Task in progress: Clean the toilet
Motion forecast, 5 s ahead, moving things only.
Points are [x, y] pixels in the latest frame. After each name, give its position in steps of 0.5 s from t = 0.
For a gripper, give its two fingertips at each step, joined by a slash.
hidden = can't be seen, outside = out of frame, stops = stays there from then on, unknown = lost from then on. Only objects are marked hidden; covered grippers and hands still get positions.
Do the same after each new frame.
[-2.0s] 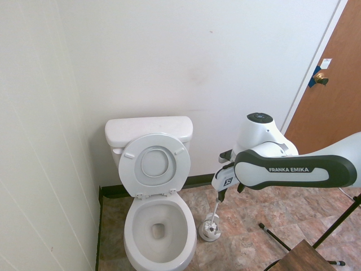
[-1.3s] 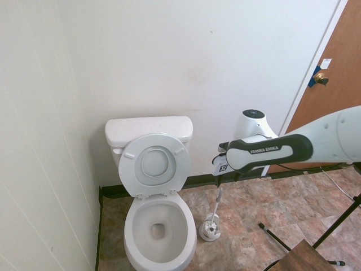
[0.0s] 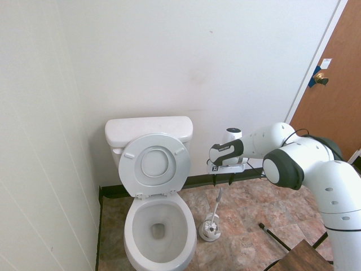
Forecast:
white toilet brush: [214, 214] [214, 214] [214, 214] [214, 214] [214, 214] [213, 214] [213, 214] [217, 208] [221, 197] [207, 187] [184, 185]
robot gripper: [214, 186]/[230, 185] [214, 194]/[228, 193] [212, 198]/[226, 198] [212, 198]/[223, 198] [214, 198]/[221, 197] [216, 197]/[220, 197] [217, 199]/[220, 199] [222, 194]/[225, 193] [227, 181]/[231, 180] [214, 170]/[218, 169] [190, 168]/[195, 167]

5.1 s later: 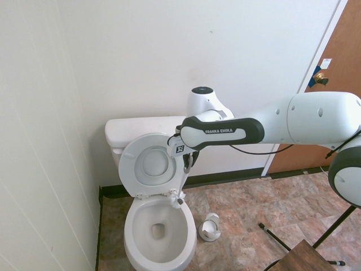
white toilet brush: [180, 185] [166, 201] [159, 207] [154, 212] [153, 218] [155, 226] [166, 225] [172, 217] [169, 209] [162, 206] [158, 204]
robot gripper: [187, 168]/[192, 167] [172, 185]/[176, 184] [162, 193]/[166, 191] [155, 196]/[159, 195] [154, 204]/[158, 203] [156, 215]/[160, 213] [171, 217]/[176, 215] [179, 207]/[183, 205] [173, 193]/[177, 192] [164, 188]/[168, 187] [160, 185]/[164, 183]

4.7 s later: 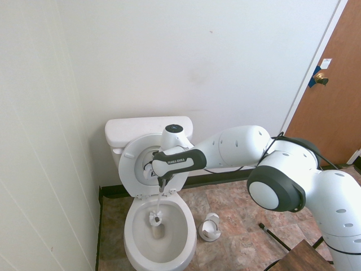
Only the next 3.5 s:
white toilet brush: [158, 206] [158, 203] [170, 198] [202, 192] [221, 197] [219, 207] [217, 210] [215, 212]
robot gripper: [160, 187]/[164, 186] [160, 183]/[164, 182] [174, 177]/[179, 175] [209, 168]/[215, 167] [227, 175]/[232, 174] [224, 185]/[228, 184] [221, 189]/[224, 188] [217, 193]/[221, 192]

